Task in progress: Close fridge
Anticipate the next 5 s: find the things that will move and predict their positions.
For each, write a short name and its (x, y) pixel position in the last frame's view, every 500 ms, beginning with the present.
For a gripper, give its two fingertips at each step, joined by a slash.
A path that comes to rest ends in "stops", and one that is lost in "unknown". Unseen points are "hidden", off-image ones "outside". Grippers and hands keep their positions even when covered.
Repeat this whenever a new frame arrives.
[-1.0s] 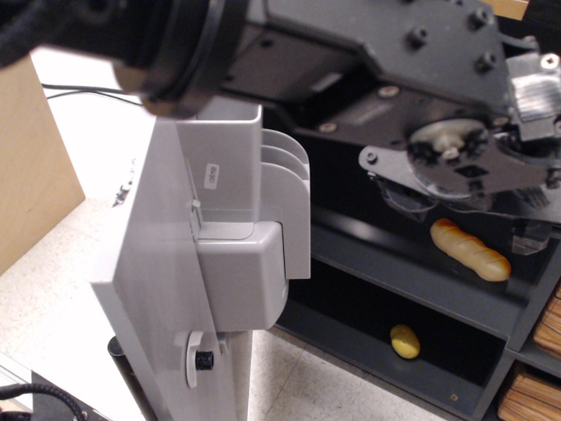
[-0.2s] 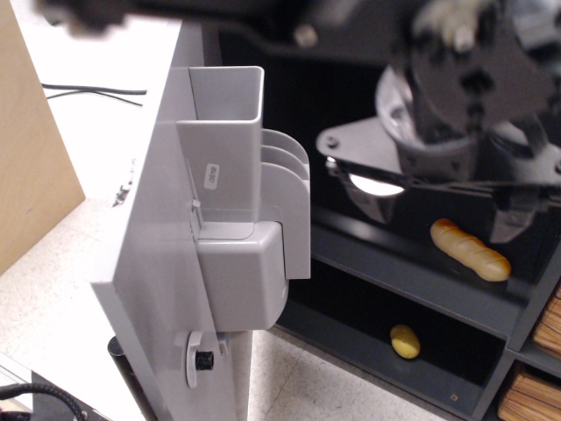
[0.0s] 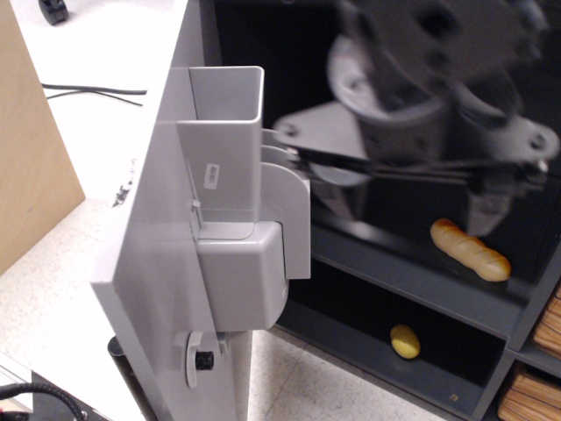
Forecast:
grey toy fridge door: (193, 232) (193, 232) (193, 232) (215, 233) (251, 235) (310, 227) (361, 210) (365, 207) (366, 206) (373, 192) (376, 185)
black robot gripper: (355, 221)/(477, 234) (240, 173)/(360, 176) (124, 125)/(243, 118) (136, 146)/(251, 144) (198, 198)/(314, 202) (324, 192)/(435, 190) (443, 135)/(559, 125) (386, 200)/(493, 209) (383, 219)/(463, 243) (432, 187)/(511, 209) (448, 181)/(526, 202)

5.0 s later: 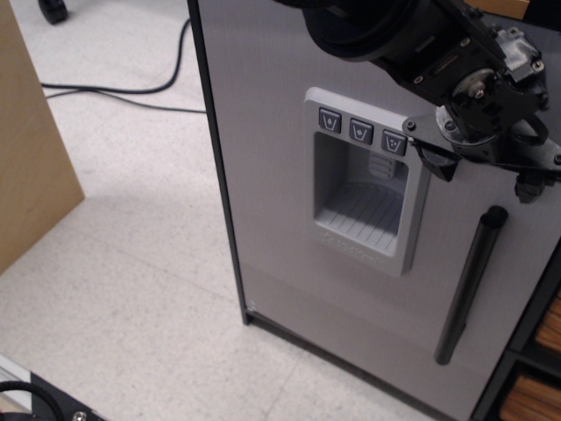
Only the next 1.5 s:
black robot gripper: (448, 181)/(526, 202) (454, 177)/(532, 198) (460, 175)/(538, 193) (432, 195)/(515, 215)

